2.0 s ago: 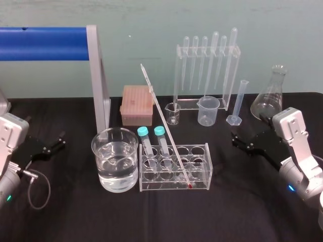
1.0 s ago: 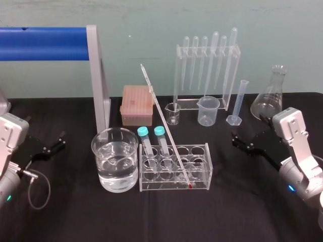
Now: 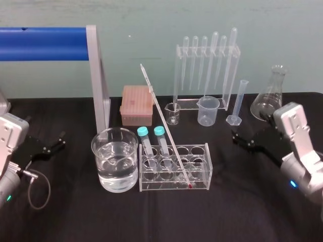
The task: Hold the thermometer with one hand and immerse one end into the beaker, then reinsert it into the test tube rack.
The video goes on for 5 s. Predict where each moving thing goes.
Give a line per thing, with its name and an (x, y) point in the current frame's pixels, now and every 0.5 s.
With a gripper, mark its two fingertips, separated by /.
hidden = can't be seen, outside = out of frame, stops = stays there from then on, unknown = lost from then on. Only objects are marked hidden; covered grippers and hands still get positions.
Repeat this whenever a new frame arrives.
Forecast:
glass thermometer with red tip: (166, 126) (166, 126) (166, 126) (166, 126) (166, 126) (166, 126) (166, 126) (164, 121) (163, 98) (150, 61) (123, 50)
robot's right gripper: (232, 126)/(259, 111) (200, 88)/(224, 78) (154, 95)/(174, 79) (141, 103)/(161, 88) (139, 105)/(159, 90) (143, 102)/(156, 92) (149, 98)/(153, 95) (151, 97)/(152, 96) (153, 74)/(154, 73) (156, 25)/(158, 24) (94, 4)/(95, 2)

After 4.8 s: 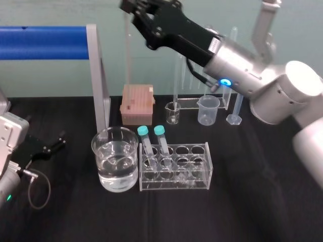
glass thermometer with red tip: (127, 38) (117, 67) (106, 96) (107, 112) (108, 118) (108, 120) stops
robot's right gripper: outside (87, 28)/(88, 26) (99, 69)/(101, 68) (100, 86)/(101, 84) (99, 92)/(100, 90) (100, 95)/(101, 93) stops

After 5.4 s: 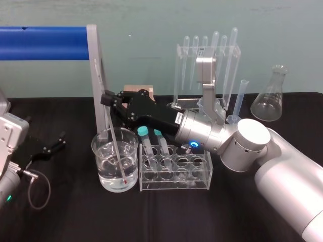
glass thermometer with red tip: (110, 121) (110, 121) (110, 122) (110, 123) (110, 123) (110, 124) (110, 124) (110, 125) (114, 96) (120, 49) (144, 64)
robot's right gripper: (102, 95)/(103, 94) (101, 96)/(102, 94) (101, 97)/(103, 95) (101, 98)/(102, 96) (101, 98)/(102, 97) (100, 99)/(101, 97) (101, 99)/(102, 97) (101, 100)/(102, 98) (102, 88)/(103, 86) (120, 4)/(122, 2) (176, 11)/(178, 9)

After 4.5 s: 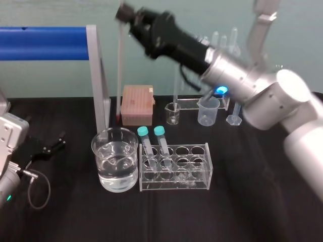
glass thermometer with red tip: (120, 49) (144, 64) (167, 79) (185, 93) (180, 108) (176, 118) (175, 121) (172, 122) (165, 126) stops
robot's right gripper: (120, 4)/(122, 2) (176, 11)/(178, 9) (192, 53)/(193, 52) (182, 68)/(183, 66) (174, 85)/(175, 83) (170, 95)/(171, 94) (168, 99)/(170, 97) (165, 100)/(170, 94) (160, 104)/(173, 88) (204, 79)/(230, 67) (232, 109)/(260, 103)

